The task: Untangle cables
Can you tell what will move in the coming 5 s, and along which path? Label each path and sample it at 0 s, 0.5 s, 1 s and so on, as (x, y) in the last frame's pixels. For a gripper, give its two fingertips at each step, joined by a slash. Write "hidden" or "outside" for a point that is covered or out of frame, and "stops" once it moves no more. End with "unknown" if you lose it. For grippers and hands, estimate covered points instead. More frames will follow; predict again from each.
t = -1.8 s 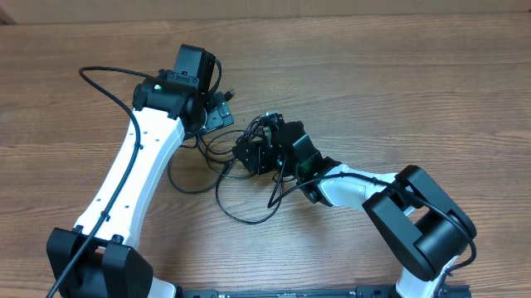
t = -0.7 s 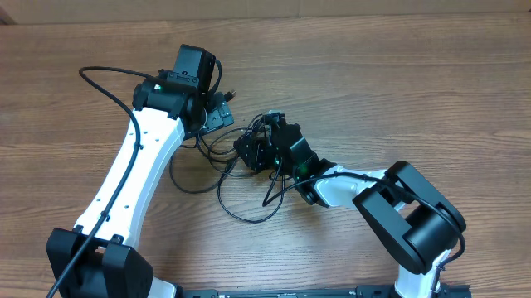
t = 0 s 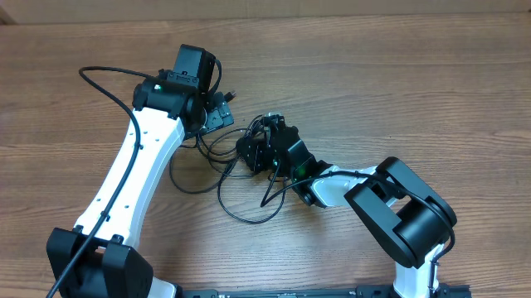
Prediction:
tangled black cables: (227, 159) (227, 156) (236, 150) (264, 134) (298, 116) (310, 128) (309, 132) (311, 132) (308, 134) (304, 138) (294, 145)
robot's left gripper: (179, 134)/(219, 117) (179, 134)/(219, 117) (179, 134)/(219, 117) (179, 134)/(219, 117) (179, 134)/(219, 117) (179, 134)/(219, 117) (219, 117)/(256, 102) (271, 112)/(305, 120) (286, 111)/(316, 121) (286, 115)/(316, 124) (265, 120)/(300, 126)
robot's right gripper: (240, 144)/(247, 144) (243, 141)/(243, 141) (249, 131)/(249, 131) (278, 94)/(278, 94) (299, 82)/(299, 82) (315, 81)/(315, 81) (311, 97)/(311, 97) (307, 98)/(307, 98) (305, 99)/(305, 99) (306, 102)/(306, 102) (313, 111)/(316, 112)

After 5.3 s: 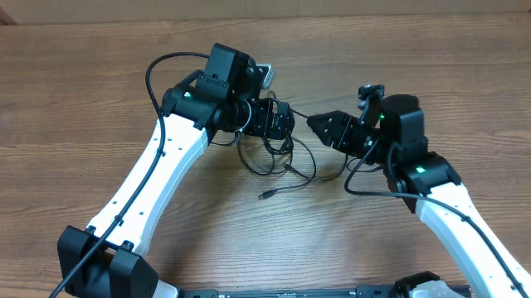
tangled black cables: (283, 149) (269, 145) (266, 141) stops
robot's left gripper: (255, 119)/(293, 123) (218, 121)/(259, 115) (179, 123)/(218, 106) stops
robot's right gripper: (310, 122)/(324, 127) (280, 147)/(301, 146) (251, 155)/(275, 140) (244, 150)/(266, 131) (241, 150)/(262, 130) (241, 152)/(262, 131) (242, 155)/(264, 134) (244, 160)/(266, 136) (239, 155)/(260, 131) (241, 151)/(255, 133) (247, 140)/(247, 140)

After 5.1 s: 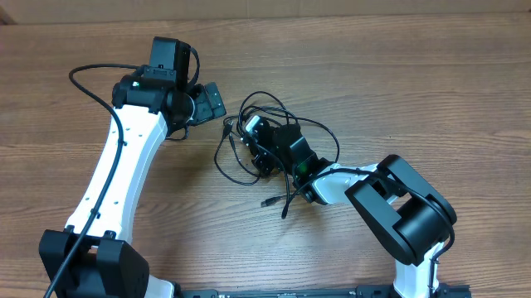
tangled black cables: (267, 141) (270, 144) (276, 146) (281, 149) (279, 151) (277, 151) (277, 151) (277, 151) (277, 151) (275, 150) (275, 138)
robot's right gripper: (247, 139)/(247, 139) (249, 134)/(249, 134) (290, 109)/(290, 109) (315, 92)/(326, 90) (307, 111)/(343, 108) (259, 151)/(285, 128) (255, 163)/(272, 141) (253, 158)/(269, 136) (260, 145)/(264, 140) (261, 137)/(261, 136) (270, 114)/(270, 114)

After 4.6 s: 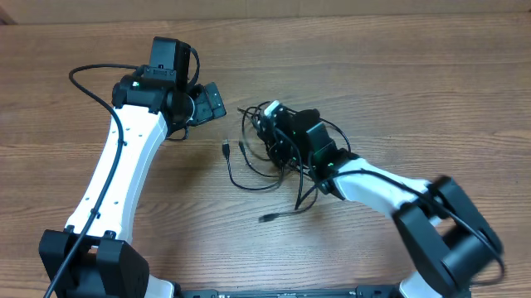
tangled black cables: (275, 150) (275, 135) (277, 141) (283, 139) (291, 136) (298, 133) (290, 120) (274, 116) (274, 120) (291, 124) (311, 128)
robot's left gripper: (179, 123)/(218, 107) (179, 123)/(218, 107) (179, 123)/(218, 107) (198, 120)/(235, 104) (260, 110)/(282, 109) (272, 116)/(299, 108) (266, 119)/(298, 109) (218, 134)/(258, 125) (194, 134)/(237, 132) (219, 134)/(256, 149) (222, 127)/(259, 141)
robot's right gripper: (261, 132)/(261, 132) (273, 111)/(273, 111) (279, 111)/(279, 111) (287, 107)/(287, 107) (298, 101)/(298, 101) (301, 94)/(301, 94) (298, 89)/(298, 89) (297, 88)/(297, 88) (314, 95)/(314, 95) (342, 99)/(346, 100) (337, 108)/(349, 111)

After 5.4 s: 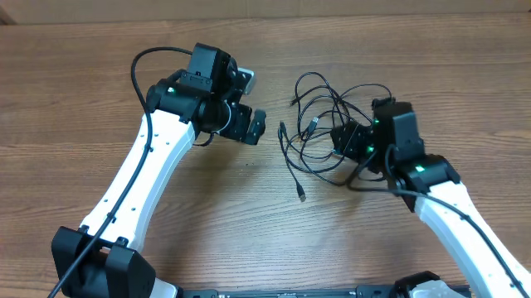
tangled black cables: (327, 131) (327, 131) (327, 131) (324, 128) (318, 125) (324, 127) (334, 138) stops
robot's left gripper: (224, 118)/(263, 128) (212, 123)/(253, 115) stops
robot's right gripper: (334, 136)/(348, 143) (323, 160)/(344, 181) (323, 166)/(339, 190) (330, 176)/(330, 176) (332, 143)/(332, 143) (418, 122)/(419, 123) (410, 112)/(443, 138) (338, 112)/(375, 131) (322, 126)/(354, 144) (317, 129)/(345, 144) (321, 135)/(338, 145)

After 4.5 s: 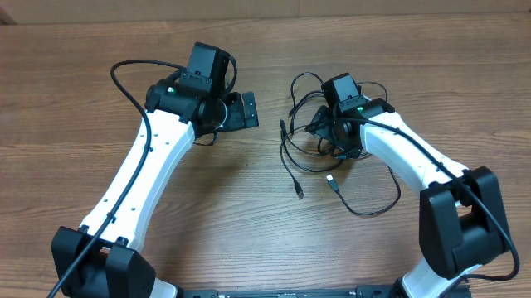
tangled black cables: (334, 138) (334, 138) (332, 138) (324, 137) (314, 126) (305, 116) (302, 123) (299, 130) (296, 137) (288, 137) (279, 138)
robot's left gripper: (212, 124)/(253, 114) (212, 124)/(253, 114) (212, 124)/(253, 114) (212, 124)/(253, 114) (212, 124)/(253, 114) (212, 124)/(253, 114) (215, 117)/(255, 108) (269, 116)/(302, 129) (271, 111)/(306, 129) (265, 130)/(300, 143) (234, 136)/(269, 143)
robot's right gripper: (317, 129)/(345, 144) (321, 135)/(338, 145) (330, 146)/(330, 146) (333, 119)/(333, 119) (343, 49)/(343, 49) (338, 59)/(338, 59) (339, 75)/(339, 75) (336, 83)/(336, 83) (320, 88)/(320, 88) (306, 82)/(306, 82) (322, 65)/(322, 65)

